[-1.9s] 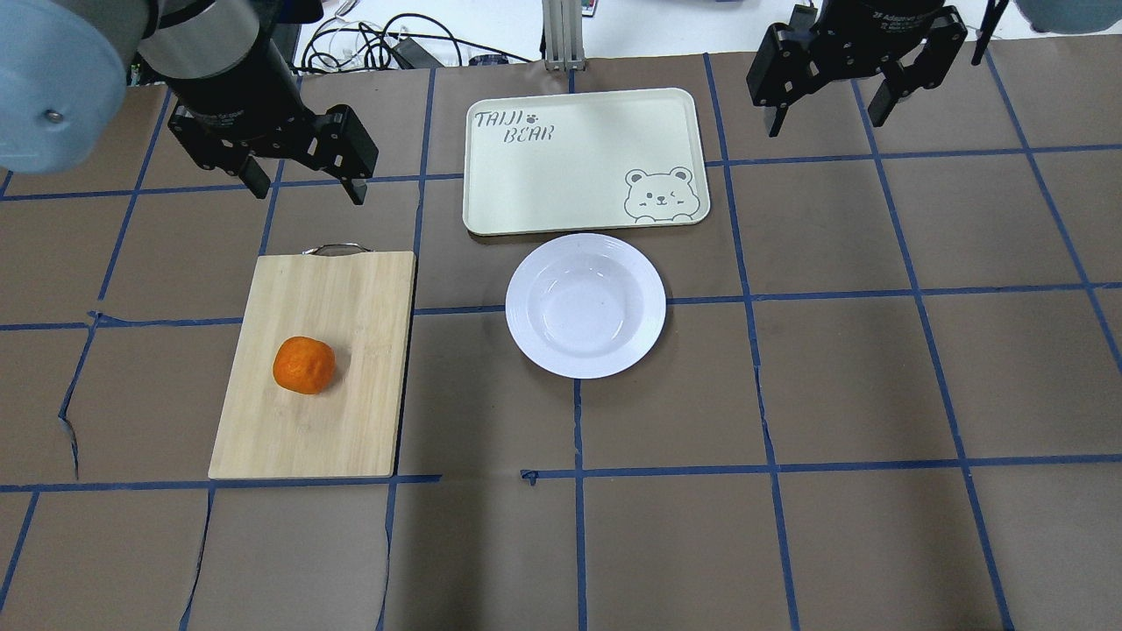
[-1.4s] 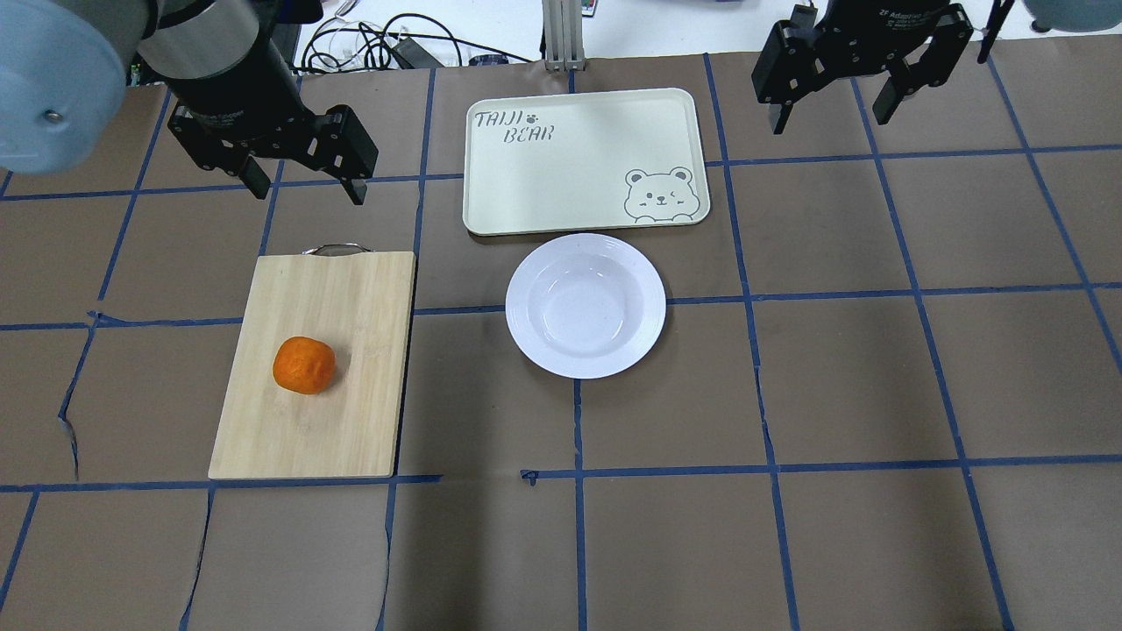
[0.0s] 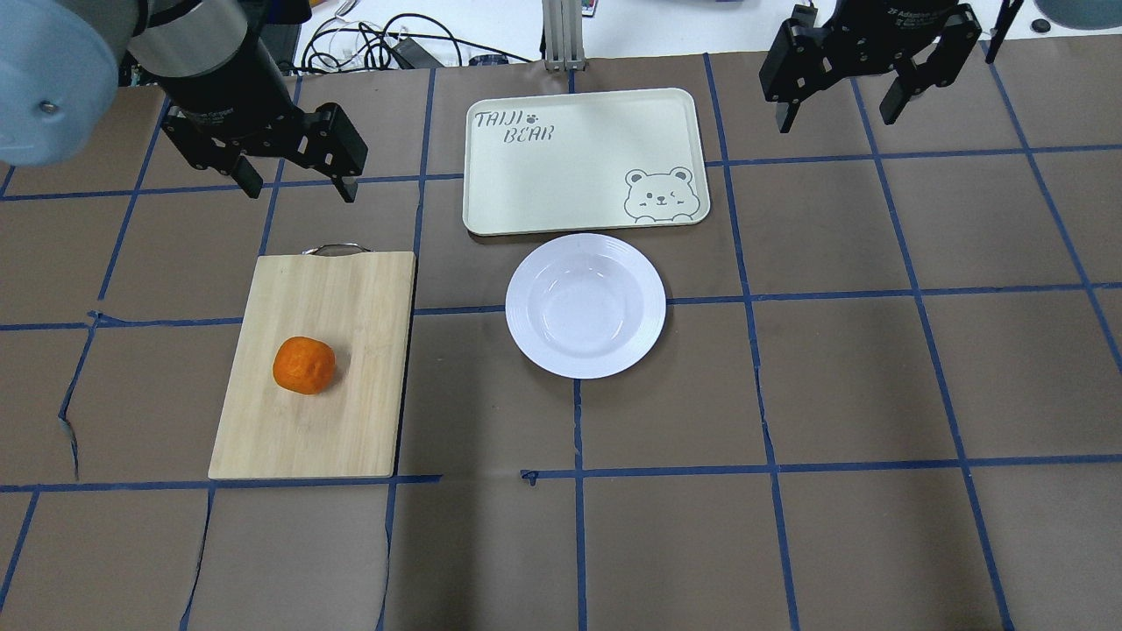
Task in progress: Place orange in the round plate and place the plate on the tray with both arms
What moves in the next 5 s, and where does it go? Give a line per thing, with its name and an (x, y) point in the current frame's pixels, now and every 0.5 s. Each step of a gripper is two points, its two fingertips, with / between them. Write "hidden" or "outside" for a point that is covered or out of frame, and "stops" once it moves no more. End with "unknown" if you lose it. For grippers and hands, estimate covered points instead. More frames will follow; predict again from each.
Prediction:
orange: (303, 365) (303, 365) (303, 365) (303, 365) (307, 366) (336, 339) (405, 304) (547, 292) (590, 313) (599, 305) (600, 305)
robot's left gripper: (261, 191)/(349, 194) (267, 243)/(346, 244) (257, 327)/(324, 334) (270, 355)/(332, 363) (288, 367)/(343, 375) (293, 340)/(340, 343) (380, 306)/(429, 297) (528, 298)/(573, 277) (569, 322)/(612, 301) (544, 289)/(603, 261) (410, 237)/(486, 222)
robot's right gripper: (784, 123)/(879, 115) (785, 123)/(880, 115) (784, 123)/(879, 115) (784, 123)/(879, 115) (784, 123)/(879, 115) (784, 123)/(879, 115) (784, 123)/(879, 115) (783, 123)/(879, 115) (783, 123)/(878, 115) (778, 120)/(872, 114) (740, 124)/(819, 140)

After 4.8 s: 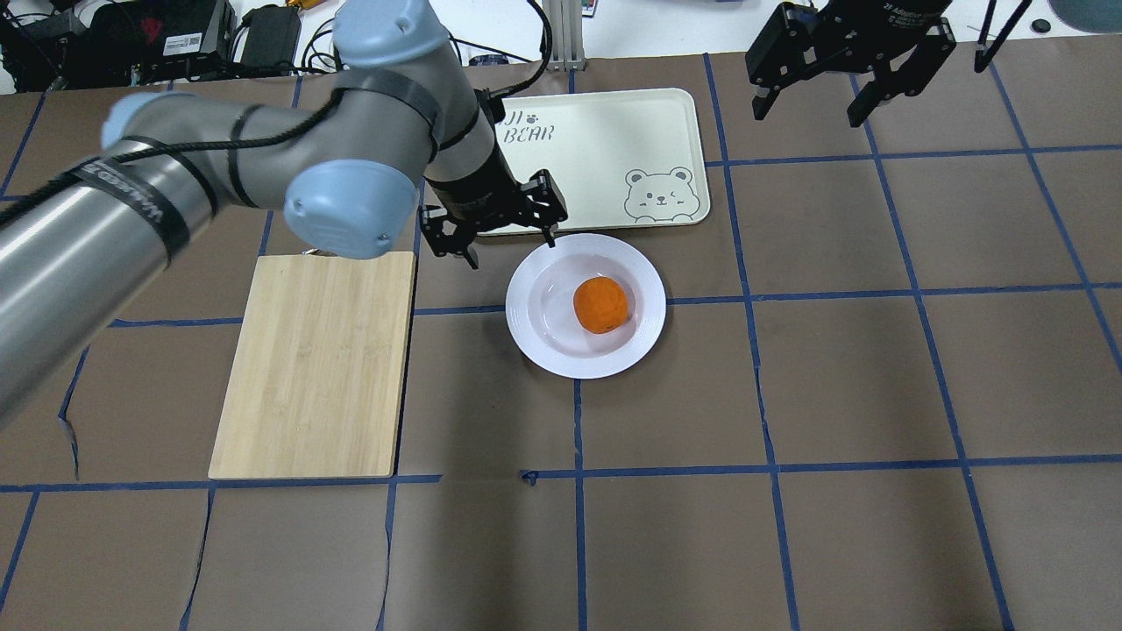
robot's left gripper: (480, 261)/(549, 239) (326, 215)/(412, 207) (288, 202)/(378, 199) (283, 192)/(372, 192) stops
robot's right gripper: (759, 111)/(847, 117) (700, 178)/(764, 198) (656, 254)/(706, 274) (635, 280)/(682, 301) (625, 296)/(672, 316) (625, 299)/(672, 319) (629, 303)/(672, 321) (627, 305)/(664, 322) (620, 309)/(656, 325) (617, 313)/(649, 327) (622, 317)/(643, 327)

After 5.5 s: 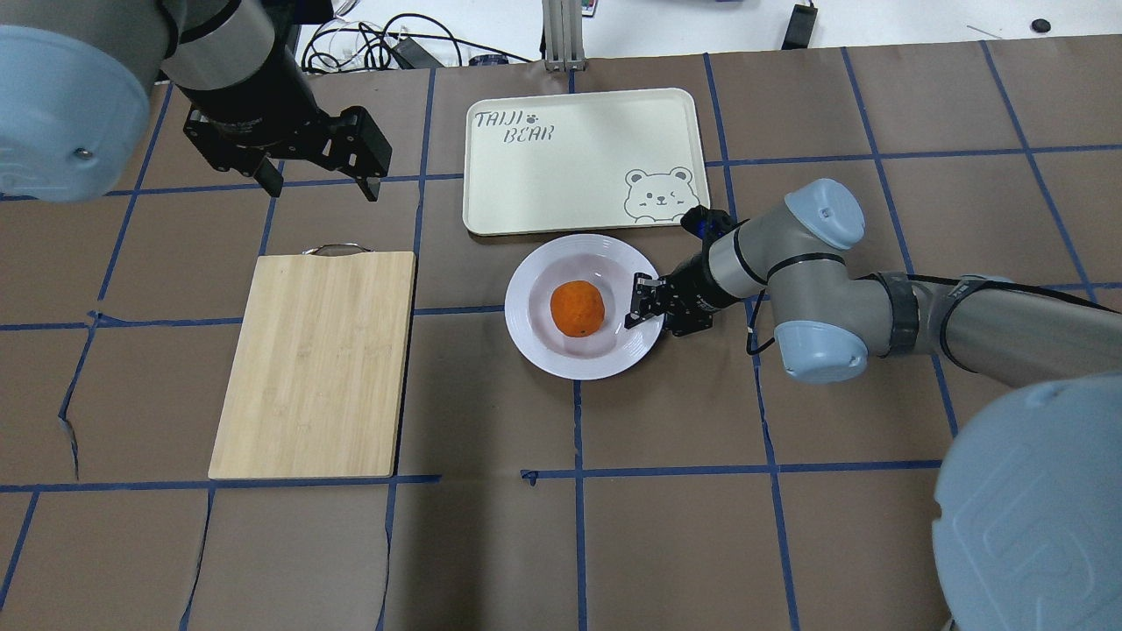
orange: (577, 308) (581, 305) (573, 289) (572, 219) (570, 146) (576, 150) stops
white round plate: (584, 307) (584, 302) (584, 282) (583, 212) (582, 140) (583, 146) (580, 154) stops
robot's right gripper: (629, 320)/(637, 324) (630, 318)/(634, 320) (630, 300)/(634, 302) (629, 228)/(633, 231) (624, 158)/(627, 161) (623, 169)/(627, 172) (619, 155)/(644, 174) (669, 121)/(722, 138) (761, 117)/(838, 114) (756, 147)/(849, 135) (762, 148)/(857, 135)

